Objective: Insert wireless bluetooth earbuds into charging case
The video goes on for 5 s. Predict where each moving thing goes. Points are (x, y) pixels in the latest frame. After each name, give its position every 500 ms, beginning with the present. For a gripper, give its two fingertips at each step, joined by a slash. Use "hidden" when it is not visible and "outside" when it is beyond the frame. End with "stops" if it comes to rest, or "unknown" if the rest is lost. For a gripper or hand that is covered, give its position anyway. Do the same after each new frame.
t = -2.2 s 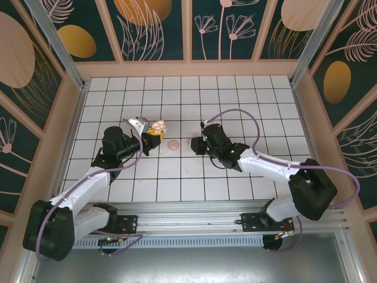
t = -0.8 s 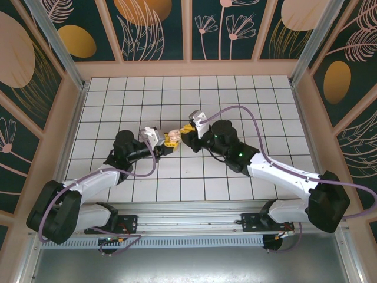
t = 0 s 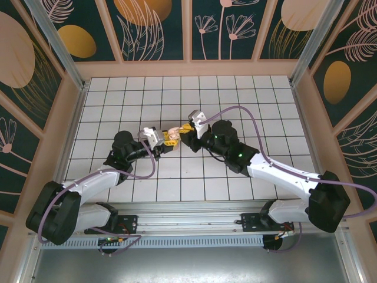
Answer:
pink earbud: (178, 130) (178, 130) (177, 131) (176, 132) (176, 132) (176, 133) (190, 152) (215, 189) (215, 189) hidden hidden
robot's right gripper: (178, 130)/(181, 127) (177, 131)/(180, 127) (177, 132)/(179, 129) (176, 132)/(179, 129) (174, 134)/(178, 130) (172, 138)/(177, 131) (171, 138)/(178, 129) (180, 129)/(187, 123) (198, 156)/(207, 156) (211, 188)/(219, 190) (205, 187)/(212, 190)

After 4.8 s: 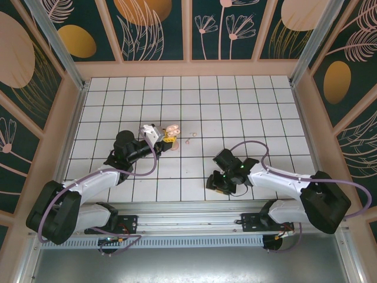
robot's right gripper: (207, 188)/(214, 190) (200, 185)/(207, 187) (195, 167)/(202, 168) (192, 177)/(198, 177) (197, 182)/(204, 182) (201, 187)/(208, 187) (201, 183)/(208, 181) (202, 188)/(208, 185) stops

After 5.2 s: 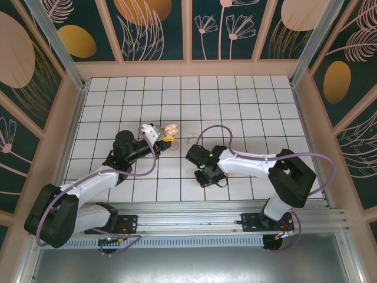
pink open charging case: (171, 130) (174, 132) (178, 133) (178, 134) (177, 133) stops
pink earbud: (209, 186) hidden hidden hidden (180, 129) (180, 130) (178, 131) stops
robot's left gripper: (172, 133)/(174, 136) (176, 134)/(178, 137) (180, 138)/(181, 141) (180, 137)/(182, 140) (180, 136)/(181, 140) (179, 136)/(181, 139) stops
robot's right gripper: (202, 183)/(206, 182) (196, 147)/(201, 146) (189, 123)/(193, 121) (181, 126)/(185, 124) (180, 129)/(183, 127) (180, 130)/(183, 127) (179, 130)/(183, 128) (177, 131)/(181, 129) (176, 133)/(180, 131) (174, 135)/(181, 131) (174, 136)/(183, 129)

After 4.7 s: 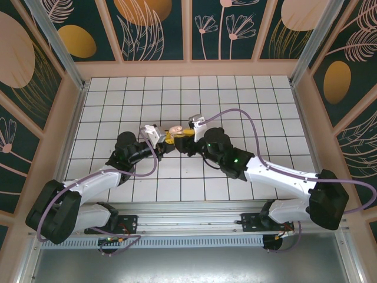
pink open charging case: (176, 131) (176, 131) (176, 131) (175, 131) (173, 129) (168, 127) stops
pink earbud: (178, 132) (178, 132) (178, 133) (178, 132) (176, 130) (171, 127) stops
robot's left gripper: (177, 135)/(179, 138) (177, 134)/(179, 137) (177, 134)/(179, 137) (177, 134)/(179, 137) (175, 132)/(177, 135) (169, 129)/(172, 132) stops
robot's right gripper: (174, 136)/(182, 130) (174, 134)/(183, 127) (184, 130)/(190, 126) (179, 133)/(184, 131) (185, 130)/(191, 128) (195, 131)/(201, 130) (192, 133)/(199, 132) (190, 134)/(196, 133) (191, 133)/(195, 133) (196, 135)/(199, 135) (201, 140)/(204, 138)

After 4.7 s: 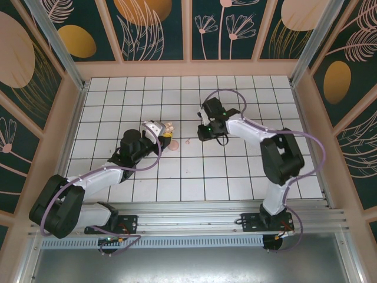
robot's right gripper: (199, 135)/(202, 135) (201, 144)/(204, 142) (203, 155)/(204, 152) (205, 172)/(205, 168) (210, 180)/(209, 176) (211, 183)/(208, 177) (196, 163)/(200, 156) (204, 172)/(211, 171) (208, 180)/(215, 181) (208, 179)/(213, 180) (208, 179)/(212, 180)

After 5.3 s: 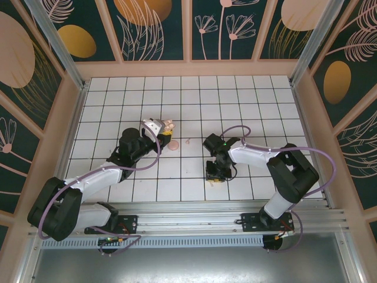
pink open charging case: (167, 126) (168, 126) (177, 129) stops
pink earbud: (171, 126) (172, 126) (181, 130) (183, 131) hidden hidden hidden hidden hidden hidden hidden
pink earbud: (211, 183) (211, 180) hidden (189, 128) (180, 128) (179, 129) stops
robot's left gripper: (169, 128)/(172, 131) (170, 129)/(173, 131) (179, 131)/(181, 134) stops
robot's right gripper: (208, 180)/(212, 180) (208, 174)/(212, 175) (200, 134)/(202, 134) (188, 126)/(191, 124) (179, 127)/(181, 125) stops

